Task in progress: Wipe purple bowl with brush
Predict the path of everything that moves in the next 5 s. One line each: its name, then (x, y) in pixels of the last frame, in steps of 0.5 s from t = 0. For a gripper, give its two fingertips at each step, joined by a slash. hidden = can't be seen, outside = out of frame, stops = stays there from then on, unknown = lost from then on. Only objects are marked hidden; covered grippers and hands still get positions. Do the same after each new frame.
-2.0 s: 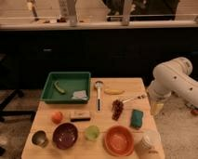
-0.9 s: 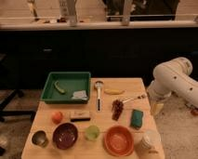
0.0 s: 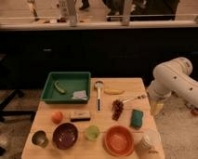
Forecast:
robot's right gripper: (153, 114)/(147, 92) (153, 114)/(147, 92) (153, 114)/(147, 92) (145, 114)/(145, 92) (133, 109)/(138, 90) (126, 108)/(134, 91) (123, 108)/(131, 92) (122, 108)/(131, 91) (114, 102)/(127, 90) (106, 102)/(120, 91) (101, 103)/(116, 93)

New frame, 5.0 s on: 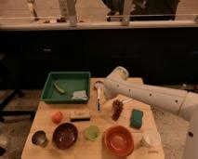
robot's right gripper: (101, 103)/(116, 93) (98, 104)/(113, 95) (94, 104)/(110, 96) (90, 105)/(106, 98) (90, 105)/(106, 98) (91, 105)/(107, 99) (90, 105)/(108, 99) (90, 106)/(107, 100) (90, 106)/(107, 101) (90, 106)/(107, 101) (92, 106)/(105, 102)

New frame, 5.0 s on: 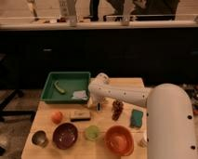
white dish brush with black grip: (99, 95) (99, 95) (98, 95) (98, 95) (97, 94) (97, 93) (96, 92) (94, 91) (93, 90) (91, 88) hidden
robot's right gripper: (92, 106)/(105, 102) (96, 104)/(99, 103) (98, 104)/(99, 104) (98, 104)/(99, 103) (99, 100)/(100, 100) (98, 98)/(99, 98) (97, 95)/(98, 94) (96, 91)/(97, 91) (96, 89)/(97, 89) (93, 85)/(95, 85) (92, 84)/(93, 83)

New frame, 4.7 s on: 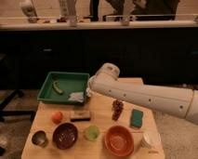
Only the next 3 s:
robot's right gripper: (92, 85)/(94, 84) (92, 83)/(93, 82) (95, 77)/(96, 76) (90, 76)/(91, 75) (85, 83)/(86, 82) (85, 83)/(86, 82) (83, 83)/(84, 82)

